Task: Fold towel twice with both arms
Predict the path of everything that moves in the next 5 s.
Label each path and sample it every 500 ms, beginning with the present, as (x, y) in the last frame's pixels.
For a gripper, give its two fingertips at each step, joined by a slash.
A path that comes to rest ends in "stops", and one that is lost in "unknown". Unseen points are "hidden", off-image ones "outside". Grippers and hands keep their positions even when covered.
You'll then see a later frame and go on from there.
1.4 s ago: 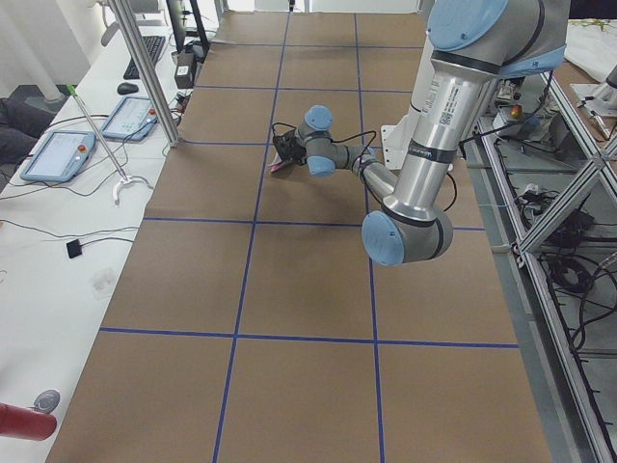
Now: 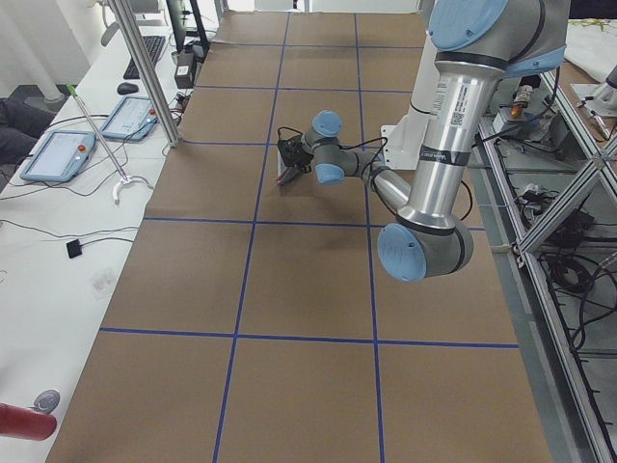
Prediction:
grey and pink towel: (290, 167) (293, 162) (296, 156) (297, 152) stops
robot's left gripper: (293, 165)/(293, 165) (296, 151)/(296, 150) (301, 137)/(301, 136) (298, 129)/(298, 129) (291, 130)/(291, 129) (289, 135)/(288, 133) (292, 136)/(287, 122) (289, 145)/(286, 126) (265, 190)/(271, 171) (245, 254)/(257, 230) (244, 311)/(259, 280)
robot's right gripper: (296, 8)/outside (296, 8)/outside (296, 7)/outside (296, 7)/outside (295, 7)/outside (295, 7)/outside (295, 7)/outside (299, 9)/(298, 0) (309, 12)/(309, 4) stops

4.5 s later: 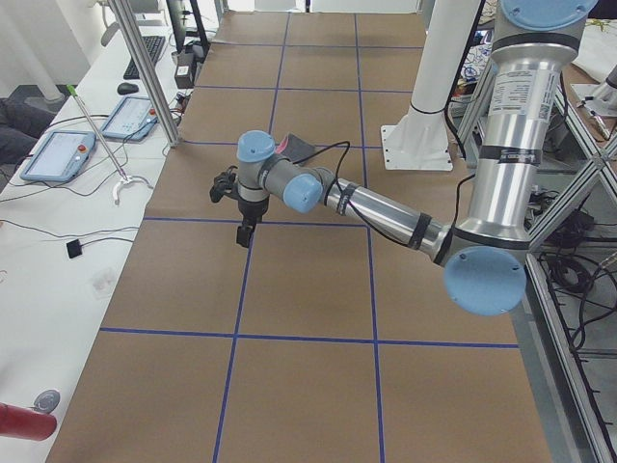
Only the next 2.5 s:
robot's left gripper: (245, 248)/(257, 225) (243, 308)/(258, 277) (264, 333)/(276, 299) (282, 345)/(290, 310) (284, 348)/(293, 313) (285, 347)/(294, 313)

